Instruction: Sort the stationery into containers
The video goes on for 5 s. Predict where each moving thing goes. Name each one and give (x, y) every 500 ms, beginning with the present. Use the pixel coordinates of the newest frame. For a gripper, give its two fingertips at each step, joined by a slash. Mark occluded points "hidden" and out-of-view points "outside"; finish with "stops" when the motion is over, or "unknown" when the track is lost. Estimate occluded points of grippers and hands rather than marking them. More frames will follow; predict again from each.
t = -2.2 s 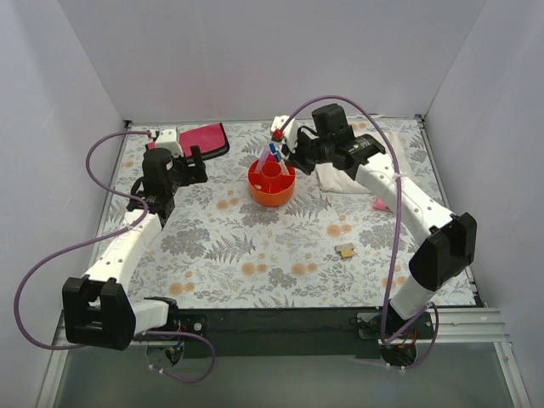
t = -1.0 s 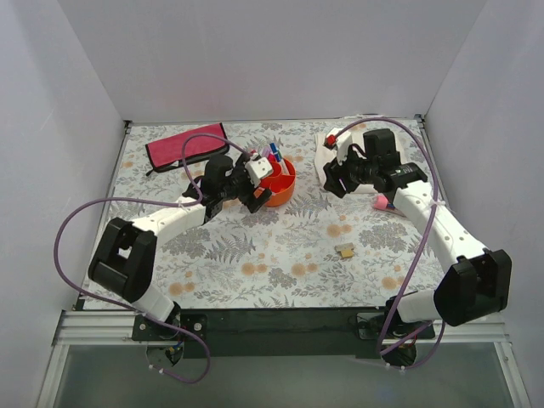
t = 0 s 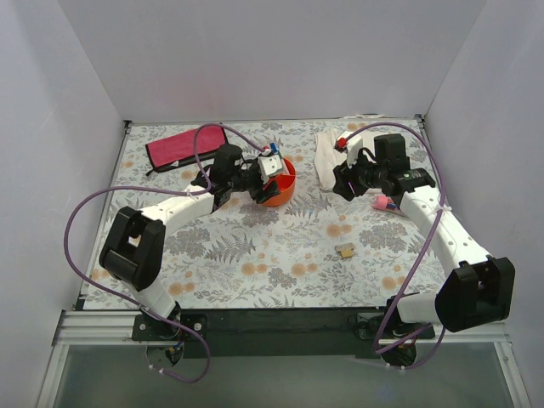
orange round organizer: (273, 183) (270, 183) (266, 184) (262, 186) (257, 190) stops
blue-capped marker: (279, 159) (274, 159) (267, 160) (260, 162) (257, 166) stops
lilac highlighter: (264, 159) (260, 159) (256, 159) hidden hidden hidden (239, 177) stops
robot's left gripper: (276, 177)/(281, 192) (276, 184)/(279, 199) (282, 183)/(282, 186) (276, 176)/(277, 178) (249, 171)/(252, 172) (231, 160)/(251, 164) (210, 119)/(242, 131) (203, 159)/(232, 161) (194, 182)/(221, 180) stops
robot's right gripper: (333, 189)/(344, 178) (335, 189)/(346, 178) (337, 188)/(348, 177) (337, 188)/(348, 177) (337, 188)/(348, 177) (336, 184)/(349, 173) (331, 167)/(344, 156) (345, 226)/(347, 213) (335, 247)/(333, 234) (338, 245)/(336, 233) (338, 250)/(335, 238)

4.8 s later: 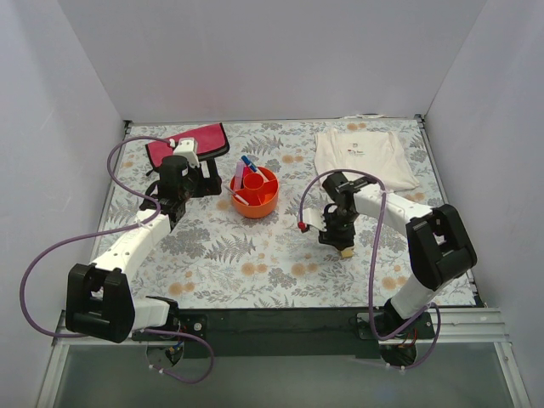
grey eraser: hidden hidden (344, 246) hidden hidden (267, 185) (267, 194) (266, 187) (267, 193) (269, 201) (269, 201)
robot's left gripper: (193, 181)/(220, 179) (192, 180)/(219, 179) (194, 180)/(220, 179) (191, 179)/(218, 177) (190, 181)/(216, 178) (187, 181)/(214, 179) (186, 176)/(213, 175) (187, 170)/(214, 169) (187, 168)/(214, 168) (188, 167)/(214, 167) (181, 170)/(208, 169)
robot's right gripper: (339, 250)/(337, 237) (338, 256)/(336, 244) (336, 244)/(336, 244) (293, 170)/(293, 170) (269, 179)/(269, 179) (257, 176)/(257, 176) (261, 181)/(261, 181) (261, 176)/(261, 176) (260, 181)/(265, 171) (265, 178)/(272, 166) (337, 240)/(333, 226)

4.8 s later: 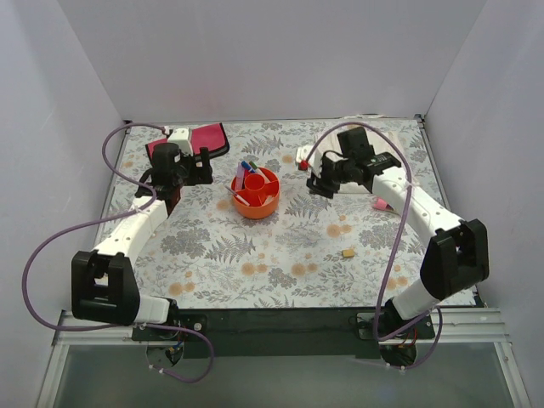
yellow eraser: (348, 253) hidden hidden (349, 253) (363, 227) (365, 224) (365, 224) (365, 226) (345, 212) (318, 191) (284, 182)
robot's right gripper: (309, 193)/(311, 178) (350, 258)/(344, 245) (350, 259)/(344, 247) (346, 255)/(346, 253) (343, 237)/(343, 237) (350, 224)/(353, 213) (355, 224)/(361, 217) (358, 224)/(365, 217) (361, 222)/(363, 221) (318, 187)/(319, 185) (277, 175)/(278, 173)

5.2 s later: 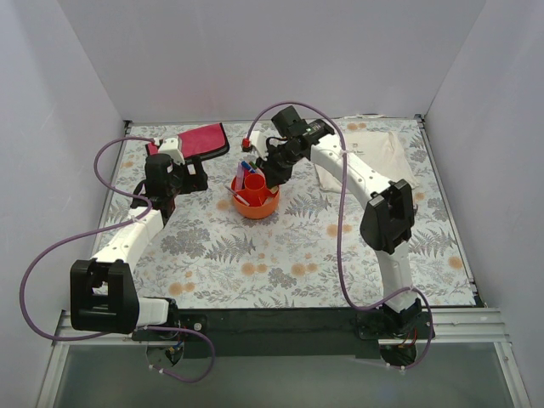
yellow eraser: (274, 189) (271, 196) stops
pink-capped tube: (395, 206) (395, 206) (395, 206) (395, 206) (395, 206) (394, 208) (394, 212) (381, 179) (293, 173) (262, 165) (251, 158)
robot's right gripper: (268, 185)/(269, 182) (264, 190)/(265, 183) (271, 191)/(273, 182) (366, 209)/(369, 195) (384, 209)/(388, 196) (387, 215)/(392, 203) (388, 219)/(392, 210) (373, 188)/(379, 179) (279, 178)/(283, 166) (249, 158)/(253, 147) (242, 159)/(247, 149)

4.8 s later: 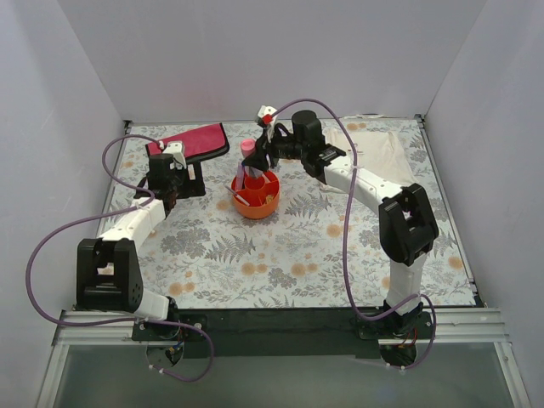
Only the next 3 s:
pink-capped tube: (252, 159) (252, 163) (254, 176) (254, 181) stops
robot's left gripper: (177, 187)/(203, 185) (177, 187)/(203, 185) (177, 186)/(203, 183) (177, 180)/(203, 178) (178, 173)/(205, 171) (176, 167)/(203, 166) (173, 168)/(201, 169)
robot's right gripper: (243, 160)/(248, 150) (243, 164)/(248, 154) (243, 175)/(252, 156) (246, 166)/(258, 143) (313, 150)/(336, 138) (359, 185)/(386, 174) (368, 196)/(397, 186)

